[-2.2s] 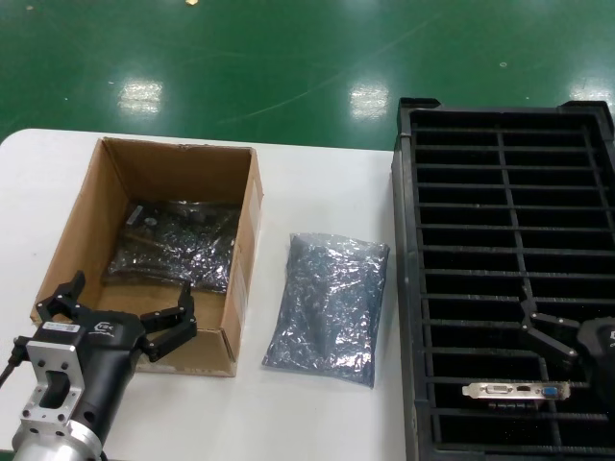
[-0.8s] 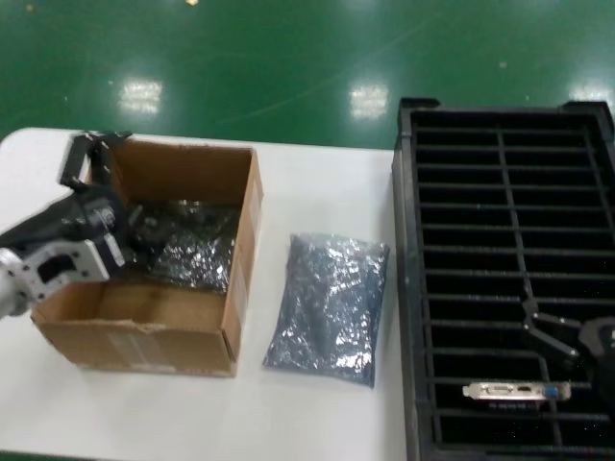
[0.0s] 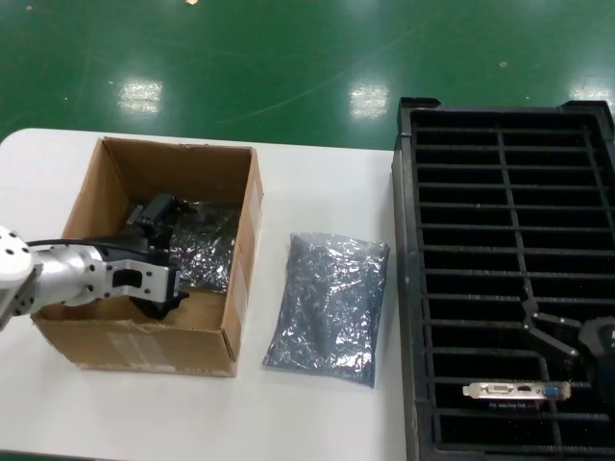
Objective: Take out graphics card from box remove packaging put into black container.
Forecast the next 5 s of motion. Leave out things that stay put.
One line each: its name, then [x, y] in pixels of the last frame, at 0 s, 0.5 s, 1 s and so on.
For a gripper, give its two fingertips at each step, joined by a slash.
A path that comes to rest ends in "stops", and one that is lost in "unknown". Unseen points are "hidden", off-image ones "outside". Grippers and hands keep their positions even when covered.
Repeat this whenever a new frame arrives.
anti-static bag: [174, 245] [175, 244] [176, 244] [177, 241] [178, 233] [180, 216] [179, 202] [173, 198] [173, 169] [191, 170] [236, 217]
graphics card: [170, 242] [171, 242] [171, 241] [172, 239] [173, 231] [173, 216] [171, 204] [163, 200] [160, 173] [175, 174] [217, 217]
left gripper: [194, 208]/[188, 294] [195, 217]/[187, 292] [196, 226]/[187, 290] [195, 245]/[192, 276] [190, 248]/[191, 255] [179, 223]/[180, 230] [167, 199]/[168, 206] [156, 177]/[157, 183] [150, 138]/[151, 144] [171, 135]/[172, 142] [232, 187]/[233, 193]

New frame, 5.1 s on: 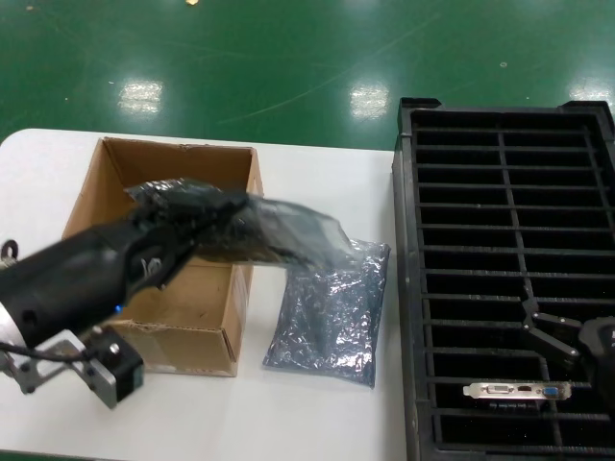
anti-static bag: [245, 227] [259, 241] stops
graphics card: [226, 226] [240, 239] stops
left gripper: [244, 197]/[245, 204] [260, 214]/[261, 221] stops
right gripper: [526, 281]/[613, 252] [526, 281]/[613, 252] [526, 273]/[613, 239] [467, 271]/[556, 228] [432, 274]/[495, 242] [407, 278]/[437, 261] [383, 278]/[387, 272] [362, 263]/[366, 258] [348, 259]/[352, 254] [337, 264]/[340, 259] [324, 272]/[326, 266]

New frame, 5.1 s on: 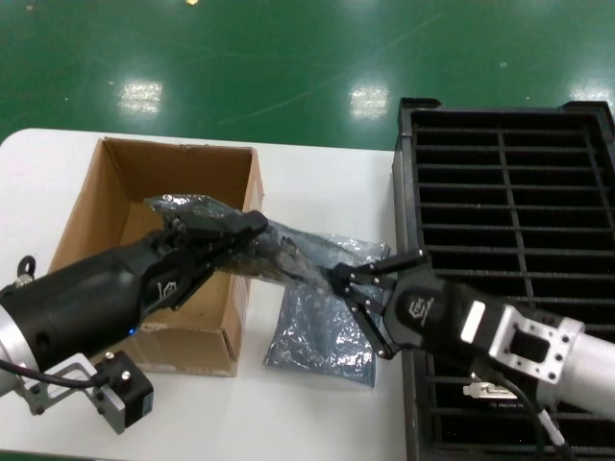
anti-static bag: [258, 246] [258, 246] [258, 245] [257, 241] [258, 237] [259, 232] [259, 228] [258, 224] [262, 219] [265, 216] [266, 215]
graphics card: [243, 242] [243, 242] [243, 242] [242, 238] [241, 235] [241, 233] [278, 243] [373, 268] [448, 294] [481, 307] [482, 331]
right gripper: [321, 274]/[323, 268] [316, 275]/[318, 270] [310, 282]/[307, 257] [300, 278]/[311, 239] [295, 265]/[306, 236] [291, 250]/[297, 238] [322, 255]/[326, 247] [410, 286]/[416, 274] [479, 308]/[486, 295] [509, 315]/[516, 304] [508, 336]/[514, 325]

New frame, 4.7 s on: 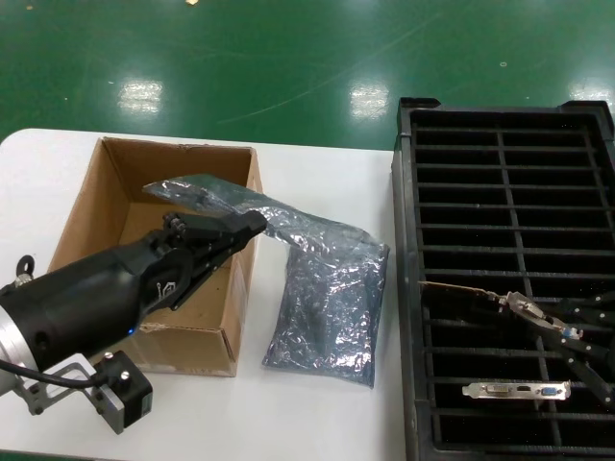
graphics card: [487, 308] [487, 342] [516, 358] [525, 371] [520, 354] [519, 350] [519, 345] [528, 345] [522, 343] [517, 343] [516, 343]
graphics card: [516, 395] [516, 395] [516, 395] [516, 395] [516, 395] [516, 395] [516, 395] [516, 395] [502, 384] [492, 376] [492, 376]
right gripper: [514, 316]/[521, 304] [514, 346]/[519, 335] [547, 364]/[549, 354] [551, 377]/[552, 366] [546, 355]/[545, 345] [542, 352]/[541, 342] [538, 349]/[538, 339] [546, 349]/[546, 340] [544, 351]/[545, 341] stops

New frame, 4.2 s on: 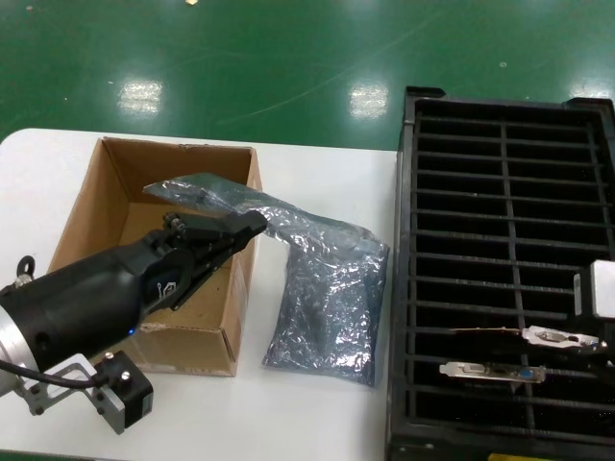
graphics card: [517, 343] [516, 343] [516, 343] [514, 342] [508, 340] [497, 344] [489, 342] [482, 335] [481, 329] [480, 325] [472, 337]
right gripper: [542, 352]/[543, 343] [541, 352]/[542, 343] [541, 352]/[542, 343] [538, 352]/[539, 342] [530, 349]/[531, 339] [520, 353]/[521, 343] [511, 349]/[512, 340] [504, 341]/[504, 331] [502, 335]/[503, 326] [500, 330]/[501, 321] [504, 352]/[505, 307]

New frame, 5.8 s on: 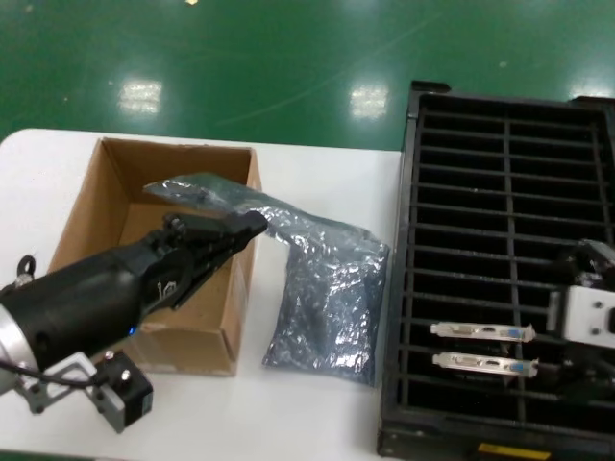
anti-static bag: [266, 215] [266, 215] [272, 212] [292, 218] [318, 243] [325, 257] [324, 253] [323, 249] stops
left gripper: [263, 218]/[264, 225] [262, 218]/[263, 225] [266, 212]/[267, 219] [279, 210]/[279, 216] [295, 229]/[297, 233] [309, 240]/[311, 245] [276, 199]/[296, 235] [242, 158]/[282, 226] [153, 37]/[194, 143] [130, 38]/[188, 147] [124, 84]/[207, 179]
right gripper: [551, 384]/[557, 279] [570, 398]/[613, 303] [566, 410]/[613, 314] [564, 414]/[613, 317] [563, 414]/[613, 317] [563, 414]/[613, 317] [563, 414]/[613, 317] [563, 414]/[613, 317] [559, 413]/[613, 315] [533, 387]/[598, 295] [514, 356]/[588, 271]

